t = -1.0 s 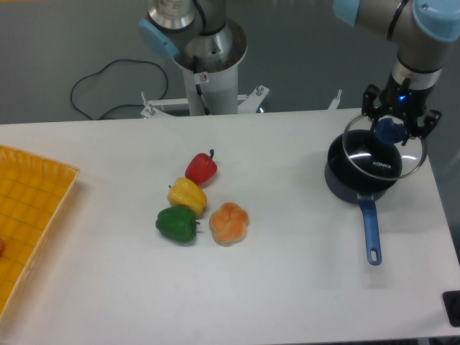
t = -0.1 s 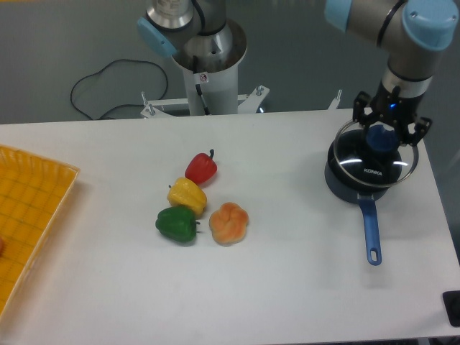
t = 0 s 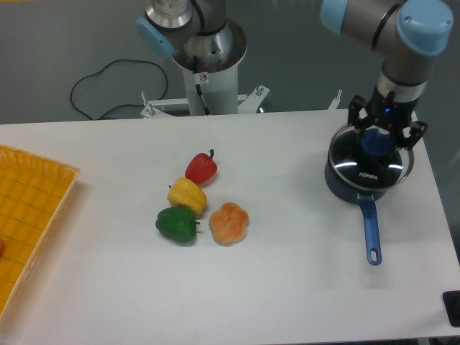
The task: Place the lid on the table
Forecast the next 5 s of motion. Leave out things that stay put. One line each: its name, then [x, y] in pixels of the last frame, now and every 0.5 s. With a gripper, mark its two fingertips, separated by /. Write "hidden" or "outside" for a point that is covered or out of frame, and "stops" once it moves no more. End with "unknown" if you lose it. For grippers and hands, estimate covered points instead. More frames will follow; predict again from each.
glass lid with blue knob: [371, 155] [339, 178] [313, 199] [303, 214] [298, 223] [297, 231] [297, 237] [296, 241] [295, 245] [293, 246] [291, 246]
gripper: [387, 150]/[365, 140] [351, 174]/[329, 165] [324, 193]/[301, 185] [312, 210]/[291, 202] [309, 216]/[288, 208] [308, 226]/[288, 217] [308, 232]/[288, 224] [309, 237]/[288, 229] [306, 243]/[286, 235] [305, 242]/[285, 235] [302, 242]/[282, 234]

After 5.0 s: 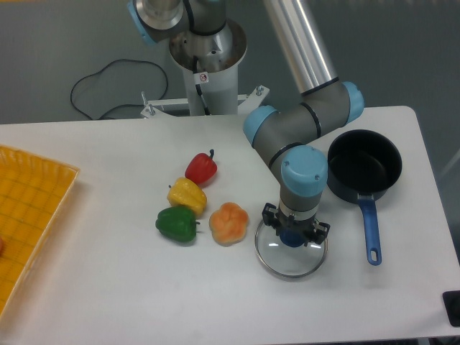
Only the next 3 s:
gripper: [302, 242]/[282, 234] [303, 243]/[281, 234] [304, 243]/[280, 234] [303, 244]/[278, 234] [308, 245]/[275, 232] [315, 240]/[278, 226] [323, 231]/[285, 219]

